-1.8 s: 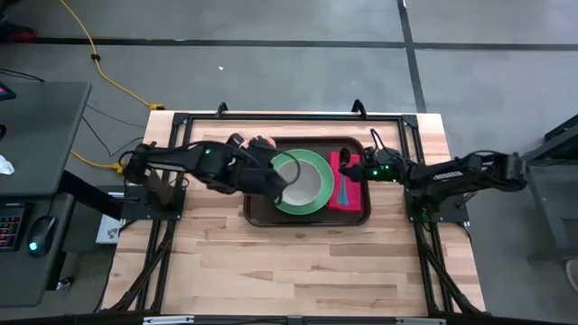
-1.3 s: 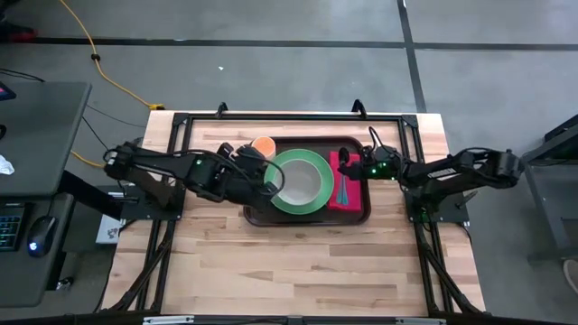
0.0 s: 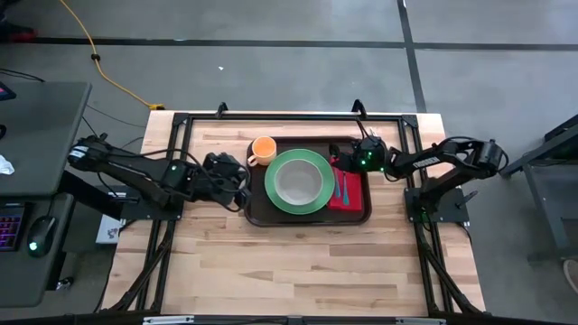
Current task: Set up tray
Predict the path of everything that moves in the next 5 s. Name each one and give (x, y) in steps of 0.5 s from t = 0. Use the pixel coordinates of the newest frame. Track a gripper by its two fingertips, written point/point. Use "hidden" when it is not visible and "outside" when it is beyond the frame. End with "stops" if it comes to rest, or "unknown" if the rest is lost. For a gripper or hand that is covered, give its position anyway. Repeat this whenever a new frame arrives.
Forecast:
robot's right gripper: (330, 165)/(330, 165) (333, 167)/(333, 167) (334, 169)/(334, 169) (334, 171)/(334, 171) (334, 174)/(334, 174) stops

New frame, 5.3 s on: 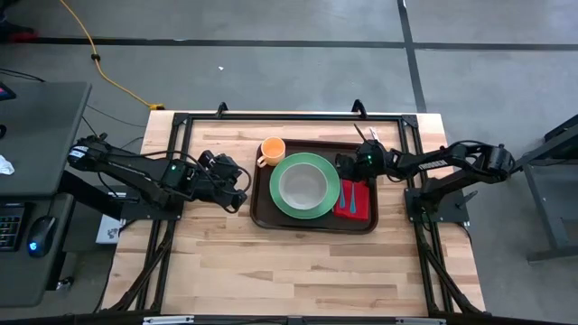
robot's left gripper: (240, 172)/(241, 173) (239, 172)/(240, 173) (238, 172)/(239, 173) (237, 172)/(238, 173) (237, 174)/(238, 175) (237, 175)/(238, 176) (236, 175)/(237, 176) (231, 168)/(232, 169) (232, 176)/(233, 177) stops
robot's right gripper: (336, 176)/(336, 176) (336, 176)/(336, 176) (334, 175)/(338, 178) (331, 171)/(335, 174) (329, 156)/(332, 160) (329, 140)/(329, 142) (329, 143)/(329, 143) (329, 153)/(329, 150) (327, 156)/(327, 154) (338, 152)/(340, 148) (338, 160)/(340, 155)

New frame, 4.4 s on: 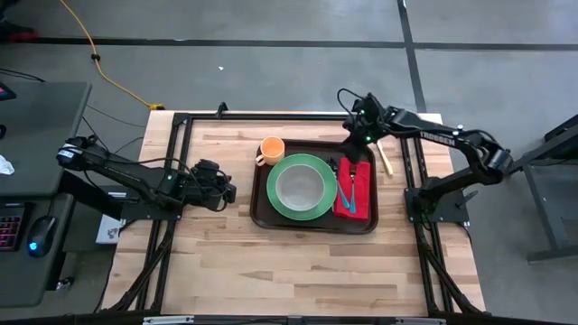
robot's right gripper: (336, 151)/(339, 146) (339, 158)/(341, 153) (334, 161)/(335, 156) (331, 161)/(332, 156) (331, 162)/(332, 157) (331, 163)/(331, 158) (331, 164)/(332, 159) (331, 161)/(331, 158) (334, 159)/(334, 159) (334, 159)/(334, 159) (331, 155)/(331, 155)

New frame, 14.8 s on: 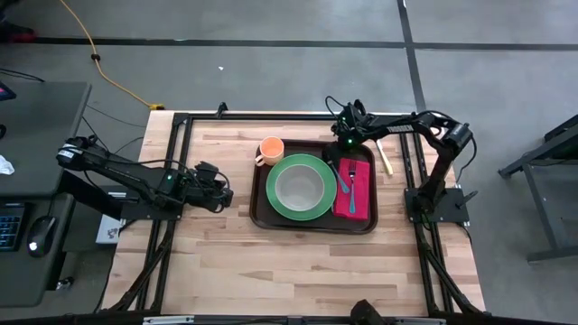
robot's right gripper: (329, 154)/(329, 154) (334, 152)/(334, 152) (334, 150)/(334, 150) (338, 164)/(340, 164) (344, 171)/(346, 170) (340, 179)/(340, 179) (337, 177)/(339, 175) (339, 179)/(343, 175) (338, 182)/(342, 178) (339, 181)/(342, 177) (337, 182)/(337, 181)

